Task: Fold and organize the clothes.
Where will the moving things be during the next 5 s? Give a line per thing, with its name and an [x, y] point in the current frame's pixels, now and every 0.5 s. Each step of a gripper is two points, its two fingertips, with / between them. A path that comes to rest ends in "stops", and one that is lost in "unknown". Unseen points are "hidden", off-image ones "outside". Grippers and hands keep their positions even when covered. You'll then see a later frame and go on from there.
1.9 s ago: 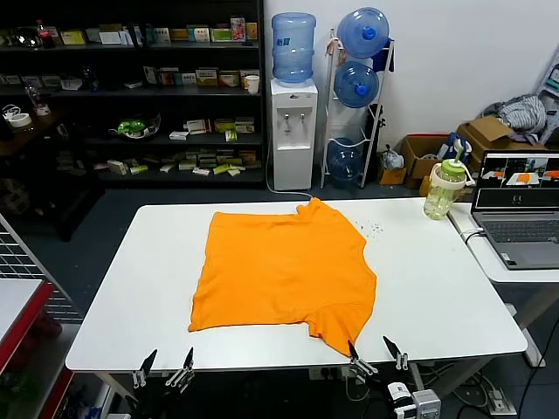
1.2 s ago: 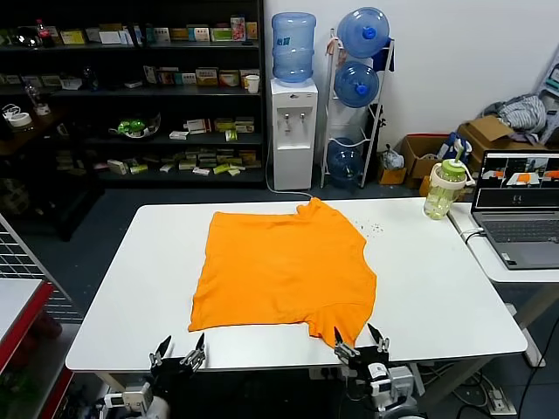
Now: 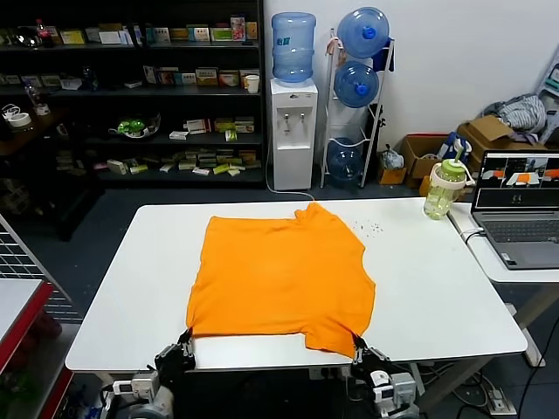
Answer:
orange T-shirt: [284, 278] [286, 276] [284, 270] [283, 267] [283, 268] [283, 268] [284, 278] [285, 290] [286, 302] stops
robot's left gripper: [187, 326]/[189, 326] [184, 329]/[186, 329] [191, 290]/[193, 290] [182, 284]/[195, 284] [177, 305]/[208, 304] [177, 307]/[207, 306] [189, 307]/[199, 306] [183, 321]/[185, 321] [179, 344]/[186, 344] [169, 289]/[195, 287] [176, 252]/[204, 251]
robot's right gripper: [361, 338]/[358, 338] [369, 319]/[366, 319] [351, 268]/[348, 269] [358, 264]/[341, 266] [383, 290]/[353, 292] [378, 303]/[359, 304] [370, 302]/[368, 302] [385, 317]/[382, 318] [401, 334]/[389, 335] [387, 257]/[359, 258] [351, 232]/[325, 233]

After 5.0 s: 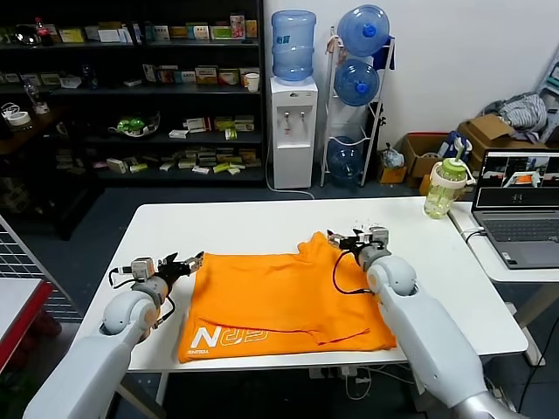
orange T-shirt: [286, 302] [286, 302] [286, 302] [286, 302] [287, 302] [287, 306] [287, 316] stops
robot's left gripper: [176, 252]/[204, 251] [184, 256]/[210, 255] [192, 257]/[214, 256] [203, 255]/[209, 255] [203, 250]/[205, 250] [202, 266]/[203, 266] [195, 284]/[197, 284] [184, 295]/[197, 297] [178, 307]/[209, 309] [184, 315]/[209, 315] [194, 315]/[200, 315]
robot's right gripper: [351, 232]/[325, 233] [337, 236]/[312, 237] [335, 244]/[317, 245] [327, 248]/[323, 249] [327, 239]/[325, 239] [347, 257]/[344, 257] [356, 283]/[353, 283] [369, 290]/[353, 294] [390, 297]/[359, 302] [393, 299]/[361, 304] [392, 302]/[361, 307]

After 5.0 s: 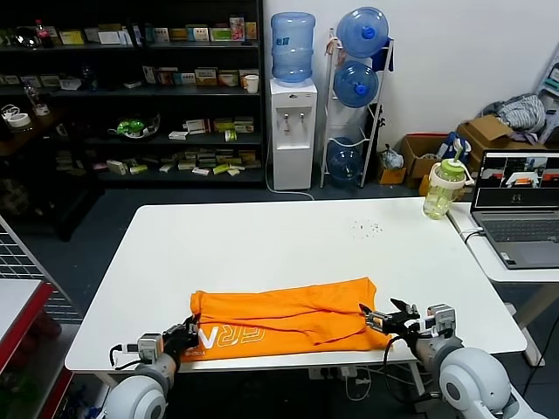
orange T-shirt: [286, 320] [259, 319] [212, 318] [165, 316] [178, 316] [190, 315] [189, 316] [189, 316] [189, 316] [189, 316] [183, 312]
robot's left gripper: [194, 315]/[200, 315] [173, 304]/[175, 304] [71, 294]/[73, 294] [100, 284]/[103, 284] [181, 288]/[183, 288] [205, 291]/[215, 289] [172, 294]/[200, 289] [130, 302]/[159, 300] [130, 311]/[157, 310] [145, 313]/[156, 313] [153, 306]/[155, 306]
robot's right gripper: [392, 302]/[361, 307] [385, 298]/[354, 303] [376, 295]/[345, 300] [378, 298]/[346, 303] [376, 305]/[345, 308] [372, 306]/[341, 310] [374, 306]/[343, 310] [376, 307]/[345, 311] stops

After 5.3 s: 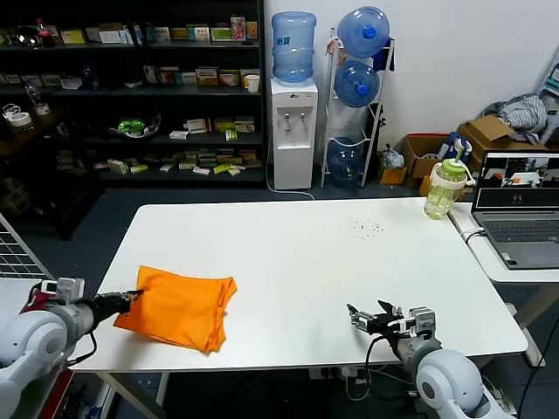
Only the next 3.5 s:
orange T-shirt: [176, 308] [127, 295] [121, 292] [190, 295] [256, 293] [282, 292] [292, 293] [300, 294]
robot's left gripper: [144, 293]/[145, 293] [90, 278]/[92, 278] [84, 271]/[86, 271] [219, 281]/[221, 281] [286, 272]/[288, 272] [320, 274]/[322, 273] [303, 261]/[317, 258] [169, 259]/[195, 252]
robot's right gripper: [379, 304]/[348, 307] [394, 299]/[362, 302] [400, 299]/[368, 302] [408, 313]/[374, 315] [409, 318]/[375, 319] [409, 319]/[375, 320] [414, 301]/[381, 303] [466, 291]/[429, 291]

